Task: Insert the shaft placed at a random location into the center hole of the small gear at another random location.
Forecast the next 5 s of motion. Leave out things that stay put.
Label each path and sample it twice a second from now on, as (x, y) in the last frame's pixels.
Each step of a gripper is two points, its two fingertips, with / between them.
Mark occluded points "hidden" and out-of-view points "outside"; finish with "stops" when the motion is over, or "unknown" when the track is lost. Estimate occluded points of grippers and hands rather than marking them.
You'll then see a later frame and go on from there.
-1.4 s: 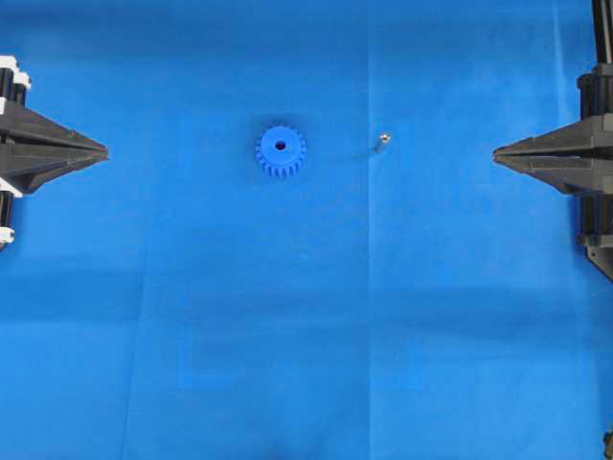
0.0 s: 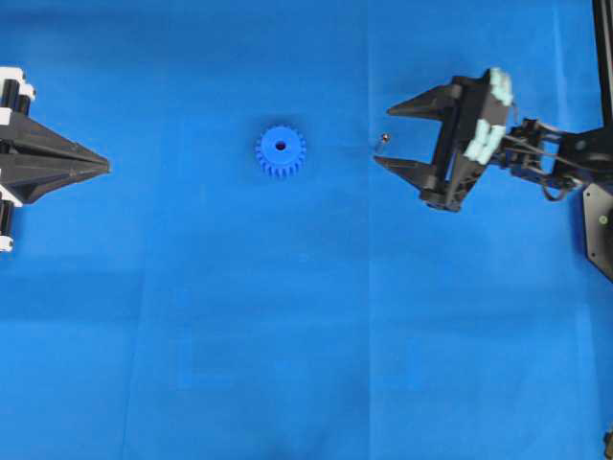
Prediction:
small metal shaft: (383, 141) (383, 141) (383, 141) (385, 132) (369, 122) (314, 119) (280, 121) (276, 128) stops
robot's right gripper: (367, 148)/(383, 101) (360, 146)/(373, 112) (367, 131)/(369, 126) (368, 116)/(370, 111) (361, 113)/(363, 108) (286, 106)/(288, 100) (254, 111)/(256, 106) (256, 120)/(257, 115) (255, 121)/(257, 116) (252, 112)/(253, 106) (256, 122)/(257, 117)

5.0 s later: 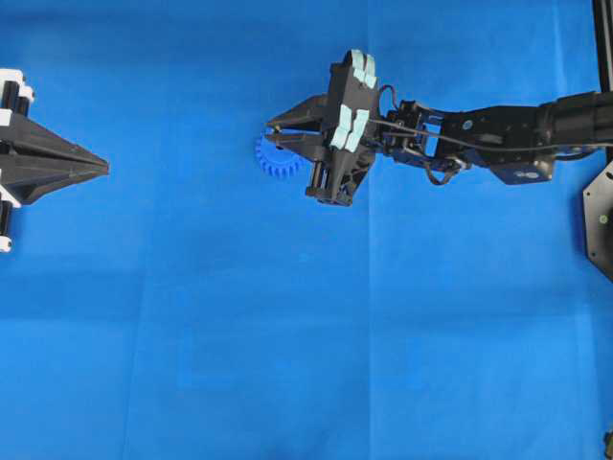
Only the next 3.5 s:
small metal shaft: (277, 131) (280, 136) (283, 142) stops
robot's right gripper: (256, 122)/(257, 117) (261, 126)/(263, 121) (264, 133)/(265, 128) (263, 134)/(265, 129) (263, 135)/(265, 129) (254, 156)/(270, 107) (250, 143)/(267, 90) (276, 158)/(291, 106)

